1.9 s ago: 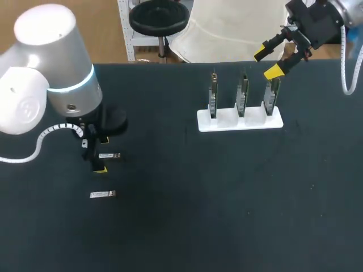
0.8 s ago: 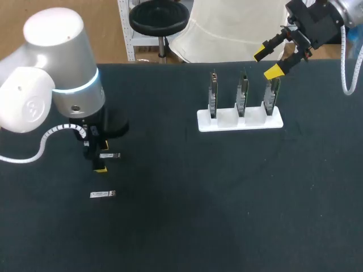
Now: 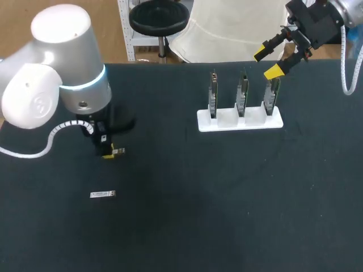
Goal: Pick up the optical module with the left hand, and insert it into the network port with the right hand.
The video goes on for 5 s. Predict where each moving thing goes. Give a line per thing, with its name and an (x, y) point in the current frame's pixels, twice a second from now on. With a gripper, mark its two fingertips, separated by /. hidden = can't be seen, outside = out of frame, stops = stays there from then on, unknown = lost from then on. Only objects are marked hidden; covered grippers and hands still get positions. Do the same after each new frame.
silver optical module: (115, 152) (126, 100) (160, 58) (191, 24) (217, 24) (234, 31) (240, 38) (244, 44) (248, 50) (246, 53) (249, 56)
robot's left gripper: (110, 152)/(109, 156) (123, 104)/(124, 107) (153, 48)/(155, 50) (192, 30)/(194, 33) (218, 29)/(219, 33) (234, 35)/(235, 39) (241, 44)/(242, 47) (246, 51)/(247, 54) (248, 54)/(249, 57) (246, 57)/(247, 60) (249, 60)/(250, 62)

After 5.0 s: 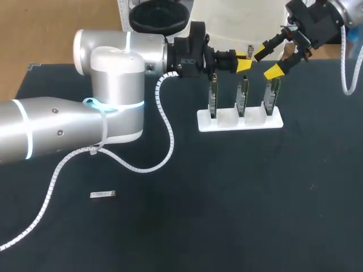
robot's left gripper: (249, 60)/(250, 62) (249, 60)/(250, 63) (249, 62)/(250, 65) (248, 63)/(249, 66) (248, 63)/(249, 66) (248, 63)/(249, 66) (248, 63)/(249, 66) (248, 63)/(249, 66) (249, 63)/(250, 66) (248, 61)/(250, 68) (245, 53)/(253, 73)
robot's right gripper: (265, 75)/(255, 59) (265, 75)/(255, 59) (265, 75)/(255, 59) (265, 75)/(255, 59) (263, 71)/(253, 54) (259, 64)/(247, 45) (255, 64)/(244, 45) (253, 62)/(244, 45) (249, 55)/(247, 52) stops

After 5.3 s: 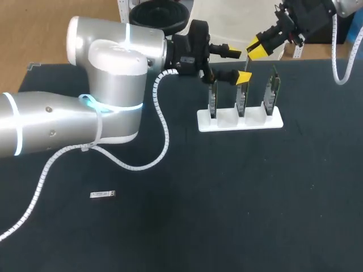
silver optical module: (248, 60) (248, 60) (248, 61) (247, 61) (247, 61) (247, 61) (246, 63) (245, 64) (244, 66) stops
robot's left gripper: (240, 55)/(249, 75) (235, 64)/(242, 84) (235, 67)/(241, 85) (235, 68)/(241, 87) stops

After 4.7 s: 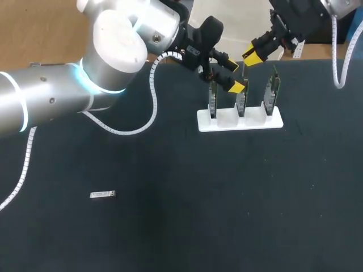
robot's right gripper: (245, 62)/(244, 59) (246, 60)/(245, 57) (246, 62)/(245, 59) (246, 62)/(245, 58) (246, 62)/(245, 58) (246, 61)/(244, 58) (246, 64)/(245, 61) (247, 66)/(242, 53) (253, 61)/(245, 42) (245, 54)/(244, 50) (243, 57)/(243, 57)

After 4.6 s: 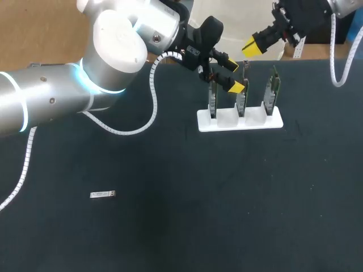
silver optical module: (245, 71) (245, 73) (245, 75) (245, 77) (244, 80) stops
robot's right gripper: (244, 53)/(243, 52) (243, 57)/(243, 57) (243, 63)/(243, 62) (243, 68)/(243, 68) (243, 70)/(243, 70) (242, 68)/(242, 68) (264, 53)/(264, 53) (285, 60)/(285, 60) (288, 64)/(288, 63) (288, 64)/(288, 64) (291, 69)/(285, 62)

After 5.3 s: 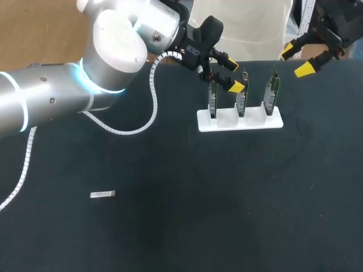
robot's left gripper: (236, 69)/(241, 88) (225, 34)/(230, 58) (174, 42)/(180, 70) (110, 87)/(119, 116) (88, 133)/(96, 164) (91, 154)/(92, 185) (95, 166)/(96, 196) (97, 178)/(96, 211) (95, 185)/(95, 217) stops

